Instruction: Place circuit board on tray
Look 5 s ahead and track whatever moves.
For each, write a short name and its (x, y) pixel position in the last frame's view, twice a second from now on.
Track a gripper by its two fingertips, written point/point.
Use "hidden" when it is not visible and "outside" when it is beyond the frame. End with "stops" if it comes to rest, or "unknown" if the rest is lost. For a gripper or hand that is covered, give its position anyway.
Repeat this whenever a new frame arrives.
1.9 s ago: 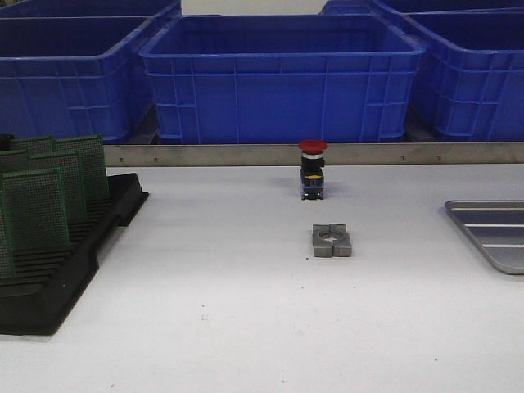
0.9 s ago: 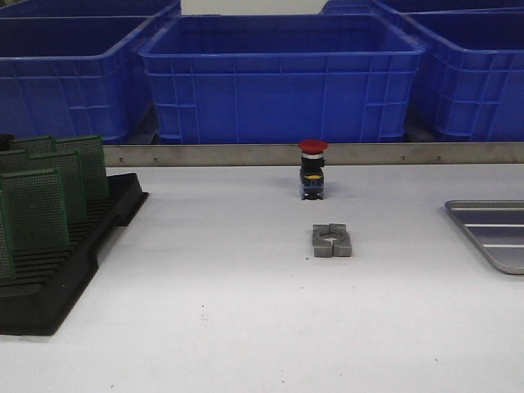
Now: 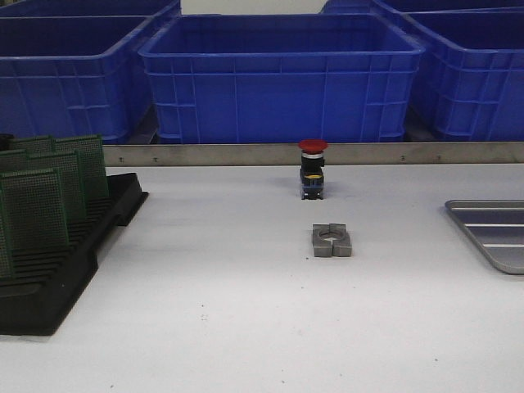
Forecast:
green circuit board: (2, 235) (2, 235) (1, 232) (0, 229) (28, 178) (211, 66) (296, 77) stops
robot's left gripper: outside outside outside outside (34, 178)/(34, 179) (218, 53)/(218, 53) (308, 53)/(308, 52) stops
robot's right gripper: outside outside outside outside outside outside outside outside outside outside (390, 76)/(424, 85)

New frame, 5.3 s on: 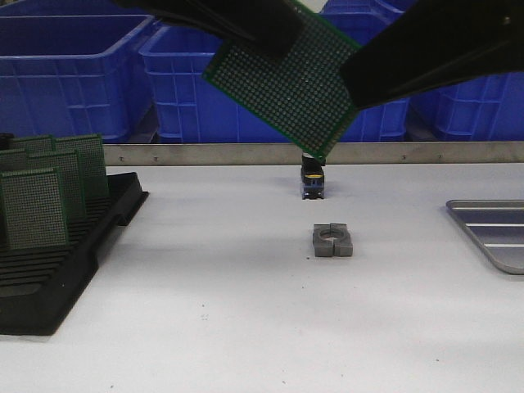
green circuit board: (296, 77) (333, 105) (370, 134) (416, 160) (494, 177) (506, 218) (507, 234) stops
green circuit board: (34, 210) (34, 210) (34, 210) (34, 210) (34, 210) (34, 210) (34, 210) (34, 210) (31, 210) (23, 191) (123, 136)
robot's left gripper: (308, 53)/(308, 52) (308, 53)/(308, 52) (301, 60)/(314, 44) (299, 57)/(318, 42) (299, 57)/(318, 42) (298, 59)/(316, 46) (143, 119)/(139, 138) (58, 157)/(35, 195) (68, 211)/(48, 247) (52, 220)/(51, 221) (138, 121)/(138, 122)
robot's right gripper: (329, 85)/(359, 84) (295, 103)/(296, 103) (294, 108)/(294, 109) (433, 161)/(434, 161) outside (502, 207)/outside (518, 203)/outside (519, 203)/outside (517, 204)/outside (509, 201)/outside (469, 125)/(513, 142)

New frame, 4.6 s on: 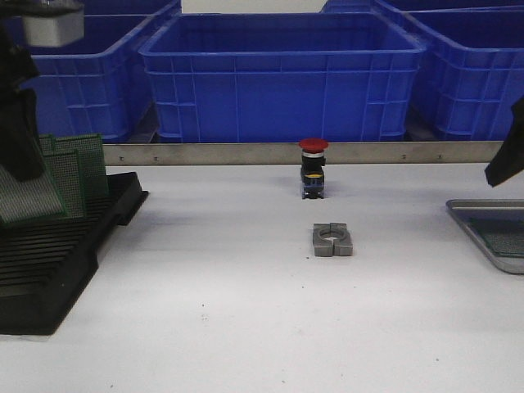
green circuit board: (21, 184) (149, 124) (247, 136) (275, 130) (328, 138) (392, 152) (461, 169) (506, 204) (507, 235) (506, 241) (506, 241)
robot's left gripper: (50, 197)/(49, 197) (170, 112)/(170, 113) (288, 136)/(288, 136) (316, 112)/(316, 112) (320, 106)/(321, 107) (274, 77)/(278, 79) (249, 73)/(253, 74) (249, 73)/(253, 74) (240, 66)/(242, 66) (151, 21)/(151, 20) outside
robot's right gripper: (503, 188)/outside (448, 129)/(485, 142) (331, 182)/(339, 160) (251, 174)/(272, 161) (258, 174)/(258, 173) (318, 196)/(318, 196) (445, 204)/(446, 204) (514, 233)/(515, 234) (499, 215)/outside outside outside

